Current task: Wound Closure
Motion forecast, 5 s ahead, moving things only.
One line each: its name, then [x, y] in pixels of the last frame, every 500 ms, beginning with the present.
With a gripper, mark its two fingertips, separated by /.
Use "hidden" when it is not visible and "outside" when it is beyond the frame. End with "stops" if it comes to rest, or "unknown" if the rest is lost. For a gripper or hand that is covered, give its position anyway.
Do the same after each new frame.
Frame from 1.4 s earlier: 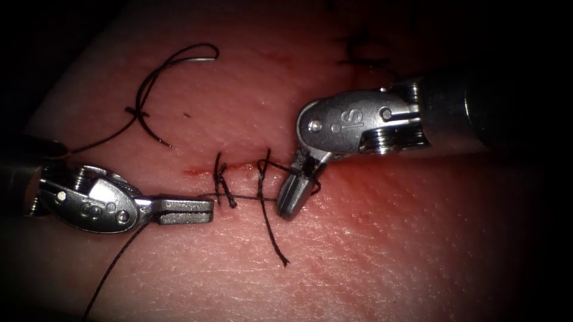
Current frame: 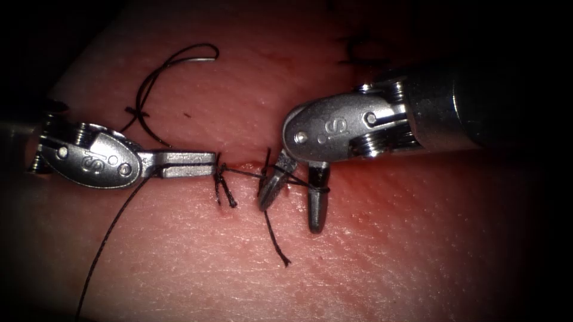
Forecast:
black suture thread: [240, 174] [240, 170] [240, 169] [240, 180] [242, 190] [242, 196] [242, 200] [237, 199] [230, 204] [240, 219] [248, 223]
left gripper: [216, 158]/[215, 170] [215, 147]/[214, 159] [216, 142]/[216, 154] [222, 160]/[222, 171] [223, 175]/[222, 186] [222, 184]/[221, 195] [220, 192]/[219, 202] [216, 202]/[216, 213] [209, 236]/[208, 248] [230, 293]/[229, 305] outside
right gripper: [262, 209]/[316, 233] [254, 217]/[309, 239] [247, 228]/[302, 247] [240, 246]/[295, 266] [242, 258]/[290, 275] [263, 267]/[279, 272] [268, 269]/[277, 272] [261, 247]/[269, 250] [262, 198]/[270, 203] [267, 163]/[274, 168] [258, 142]/[266, 147]

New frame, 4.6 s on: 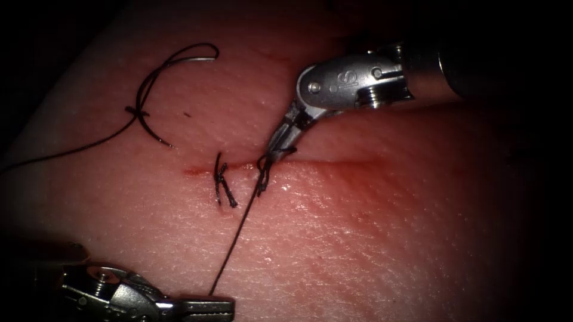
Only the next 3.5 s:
black suture thread: [243, 222] [249, 223] [253, 228] [257, 226] [262, 224] [264, 226] [265, 230] [266, 234]
left gripper: [235, 304]/[234, 317] outside outside outside outside outside outside [260, 220]/[260, 236]
right gripper: [268, 157]/[275, 161] [256, 139]/[264, 144] [259, 135]/[266, 140] [264, 105]/[270, 111] [270, 76]/[275, 82] [281, 85]/[286, 102] [293, 104]/[299, 135] [306, 122]/[313, 167]

